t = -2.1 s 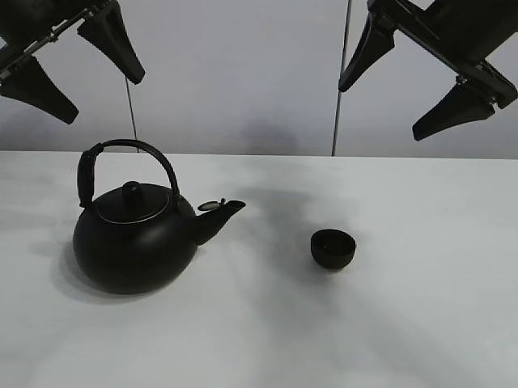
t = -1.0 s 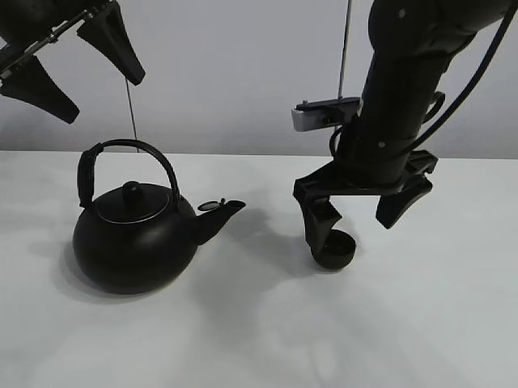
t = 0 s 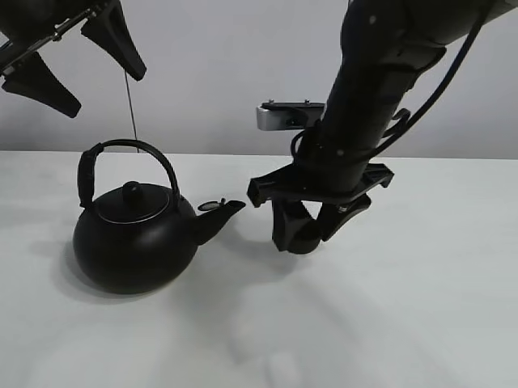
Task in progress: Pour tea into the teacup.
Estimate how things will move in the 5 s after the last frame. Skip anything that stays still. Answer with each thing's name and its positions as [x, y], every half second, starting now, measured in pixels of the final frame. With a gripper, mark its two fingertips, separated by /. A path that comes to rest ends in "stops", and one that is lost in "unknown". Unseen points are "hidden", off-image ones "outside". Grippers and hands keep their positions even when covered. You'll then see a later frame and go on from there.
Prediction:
small black teacup: [299, 235] [281, 256] [279, 261] stops
left gripper: [76, 112]/[142, 75] [76, 111]/[142, 75] [76, 111]/[142, 74] [76, 111]/[142, 74] [76, 111]/[142, 74] [76, 111]/[142, 74] [76, 111]/[142, 74] [76, 111]/[142, 74] [76, 111]/[142, 74] outside [71, 57]/[74, 48]
right gripper: [281, 249]/[324, 239] [262, 272]/[308, 257] [262, 267]/[319, 245] [295, 193]/[358, 171] outside outside outside outside outside outside outside

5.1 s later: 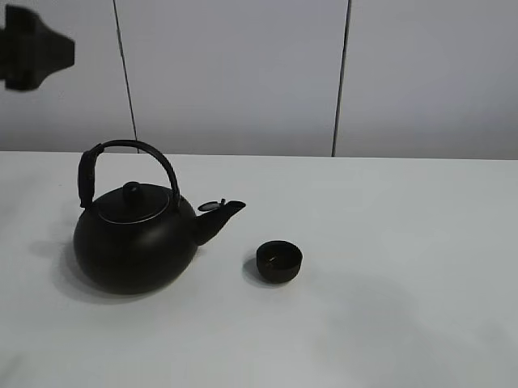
black teapot: [140, 230] [140, 230] [140, 230] [140, 230] [140, 230] [140, 230] [135, 232] [133, 234] [142, 231] [156, 226] [168, 219]
left gripper: [71, 57]/[74, 48] [69, 158]/[75, 148] [99, 183]/[97, 176] [114, 177]/[107, 170] [118, 181]/[111, 173] [125, 182]/[120, 174] [118, 195]/[114, 172] [114, 201]/[111, 173] [124, 198]/[122, 170] [141, 192]/[139, 165] [157, 185]/[155, 158]

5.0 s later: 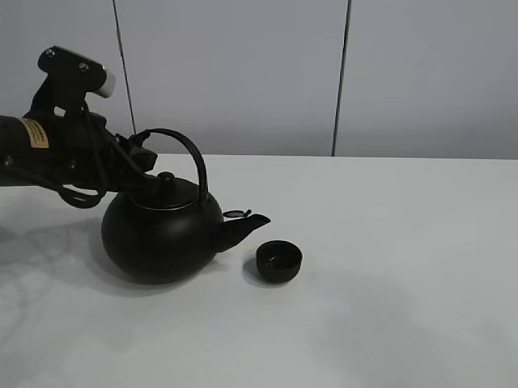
black teapot: [168, 221] [168, 209] [168, 208] [169, 209] [168, 212] [168, 212] [168, 213] [168, 213] [168, 207] [190, 194] [157, 196]
left gripper: [156, 187]/[155, 160] [158, 175]/[155, 148] [161, 175]/[160, 147] [163, 177]/[164, 147] [162, 180]/[165, 150] [162, 181]/[165, 150] [162, 182]/[165, 150] [162, 182]/[165, 150] [165, 176]/[166, 146] [174, 161]/[175, 135] [138, 161]/[134, 140]

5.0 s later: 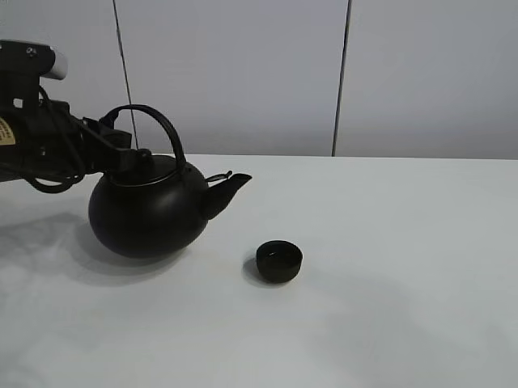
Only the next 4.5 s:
black teapot: [154, 196] [152, 207] [150, 218] [150, 222] stops
left gripper: [134, 161]/[130, 141] [134, 171]/[130, 150] [133, 182]/[130, 160] [134, 181]/[143, 160] [131, 178]/[150, 156] [112, 142]/[123, 128] [97, 111]/[101, 104] outside outside outside

